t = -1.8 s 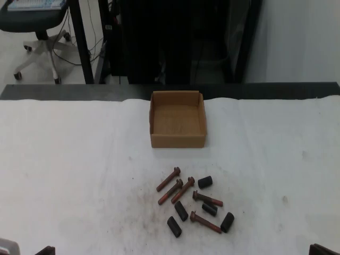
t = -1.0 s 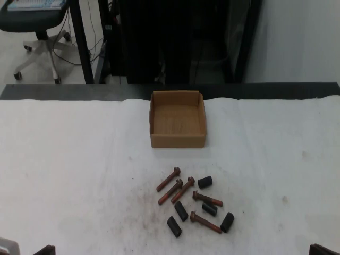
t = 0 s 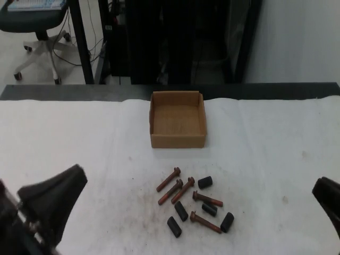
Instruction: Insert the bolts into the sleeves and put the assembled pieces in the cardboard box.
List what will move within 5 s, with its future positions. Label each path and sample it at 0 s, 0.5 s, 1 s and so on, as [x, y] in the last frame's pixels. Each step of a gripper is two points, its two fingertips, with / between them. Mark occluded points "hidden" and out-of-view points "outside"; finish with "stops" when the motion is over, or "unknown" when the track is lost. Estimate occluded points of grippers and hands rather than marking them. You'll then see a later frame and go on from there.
rusty bolt: [169, 179] [169, 179] [169, 179] [169, 179] [169, 179] [169, 179] [169, 179] [168, 178] [165, 173] [135, 126] [103, 131]
left gripper: [78, 166]/[85, 177] [119, 154]/[125, 160] [152, 161]/[162, 166] [162, 171]/[175, 177] [162, 173]/[176, 180] [163, 174]/[176, 181] [162, 178]/[174, 184] [165, 177]/[172, 182] [164, 171]/[169, 175] [135, 117]/[142, 120] [106, 117]/[111, 122]
right gripper: [313, 189]/[321, 178] [282, 150]/[285, 141] [269, 129]/[271, 120] [269, 127]/[271, 118] [269, 130]/[271, 121] [269, 130]/[271, 121] [269, 130]/[271, 121] [269, 131]/[271, 121] [270, 132]/[271, 123] [259, 137]/[260, 128] [209, 168]/[212, 159]

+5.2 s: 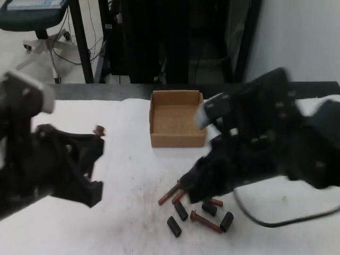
rusty bolt: [94, 152] [82, 150] [82, 151] [82, 151] [82, 152] [82, 152] [84, 152] [87, 151] [95, 143] [121, 106] [146, 68]
black sleeve: [174, 226] [174, 226] hidden [174, 226] [174, 226] hidden hidden hidden hidden hidden [154, 138]
left gripper: [98, 138]/[101, 145] [83, 136]/[88, 143] [83, 137]/[89, 144] [83, 137]/[89, 144] [83, 137]/[89, 144] [83, 137]/[89, 144] [86, 136]/[91, 143] [89, 136]/[94, 143] [96, 127]/[101, 135] [119, 89]/[125, 97] [142, 52]/[149, 58]
right gripper: [181, 186]/[184, 178] [169, 214]/[184, 206] [170, 216]/[185, 210] [170, 217]/[185, 211] [169, 224]/[183, 219] [169, 225]/[181, 221] [169, 218]/[179, 214] [168, 209]/[178, 205] [166, 196]/[174, 191] [157, 171]/[164, 162] [149, 145]/[154, 133]

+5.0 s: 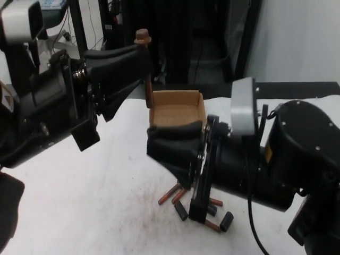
rusty bolt: [146, 68] [144, 62] [143, 57] [148, 61] [151, 73] [153, 83] [154, 97] [155, 110] [160, 122] [182, 102] [178, 114]
black sleeve: [154, 138] [155, 130] [156, 124] [156, 122] [157, 117] [156, 115] [155, 109] [154, 103] [159, 113] hidden [174, 113]
left gripper: [142, 52]/[149, 58] [139, 45]/[146, 53] [137, 41]/[146, 48] [143, 44]/[151, 51] [147, 56]/[155, 63] [150, 61]/[158, 68] [150, 62]/[159, 72] [151, 63]/[160, 76] [117, 11]/[132, 18] [99, 92]/[114, 96] [95, 154]/[107, 158]
right gripper: [149, 145]/[154, 133] [150, 138]/[155, 125] [150, 132]/[156, 119] [150, 130]/[157, 117] [151, 125]/[158, 112] [150, 123]/[157, 110] [148, 117]/[156, 103] [147, 110]/[155, 97] [151, 118]/[158, 107] [177, 95]/[183, 89] [173, 108]/[180, 104]

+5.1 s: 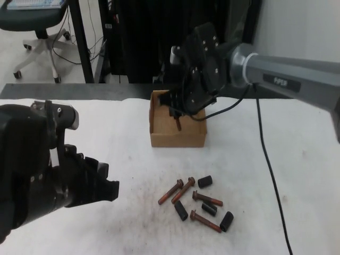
rusty bolt: [176, 118] [176, 122] [176, 125] [176, 125] hidden hidden hidden hidden hidden hidden hidden
black sleeve: [174, 113] [174, 118] [174, 123] [174, 123] hidden hidden hidden hidden hidden hidden hidden
rusty bolt: [171, 192] [171, 192] [171, 192] [171, 192] [171, 192] [171, 192] [171, 192] [171, 192] [170, 191] [169, 190] [164, 186]
left gripper: [95, 164]/[106, 168] [101, 168]/[114, 173] [107, 172]/[121, 178] [126, 190]/[138, 200] [166, 187]/[180, 191] [164, 190]/[178, 196] [163, 191]/[177, 197] [164, 191]/[176, 198] [165, 190]/[175, 196] [166, 188]/[174, 194] [163, 182]/[169, 187]
right gripper: [171, 113]/[178, 109] [179, 98]/[190, 95] [188, 84]/[202, 81] [234, 67]/[244, 58] [328, 166]/[330, 150] outside outside outside outside outside outside

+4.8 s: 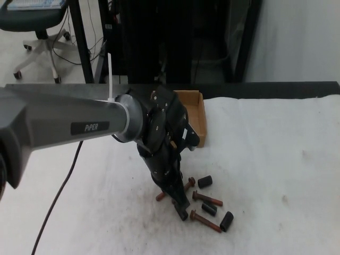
rusty bolt: [169, 189] [157, 180] [145, 171] [133, 162] [102, 136] [90, 130] [91, 137] [91, 138] [91, 138] [91, 138] [91, 127]
left gripper: [167, 188]/[173, 192] [156, 173]/[162, 179] [144, 158]/[150, 165] [132, 143]/[139, 152] [100, 119]/[107, 126] [87, 113]/[95, 120] [89, 121]/[96, 127] [89, 122]/[97, 129] [89, 122]/[97, 129] [89, 122]/[97, 129] [88, 110]/[96, 117]
right gripper: outside outside outside [212, 172]/[220, 162] [190, 170]/[201, 165] [179, 179]/[193, 175] [176, 194]/[191, 190] [175, 200]/[190, 196] [175, 206]/[189, 201] [175, 209]/[187, 205] [174, 188]/[183, 182]

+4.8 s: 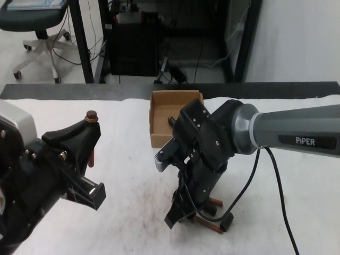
rusty bolt: [91, 138] [91, 111] [101, 87] [143, 74] [151, 59] [158, 67] [161, 69] [165, 74] [171, 82] [172, 82] [170, 80]
black sleeve: hidden hidden [169, 116] [164, 164] [167, 123] [167, 123] [164, 125] [163, 126] [163, 125] [166, 123] [166, 122]
left gripper: [89, 122]/[97, 129] [86, 93]/[95, 100] [95, 67]/[103, 76] [140, 56]/[147, 63] [147, 38]/[154, 45] [156, 48]/[162, 55] [159, 50]/[165, 57] [163, 55]/[169, 62] [169, 62]/[175, 69] [170, 63]/[177, 70] [169, 61]/[175, 67]
right gripper: [176, 210]/[185, 206] [171, 154]/[178, 146] [165, 124]/[171, 112] [159, 173]/[165, 161] [161, 133]/[169, 120] [161, 133]/[169, 120] [159, 136]/[167, 122] [158, 137]/[165, 123] [157, 137]/[165, 123] [160, 133]/[168, 120] [161, 132]/[168, 119]

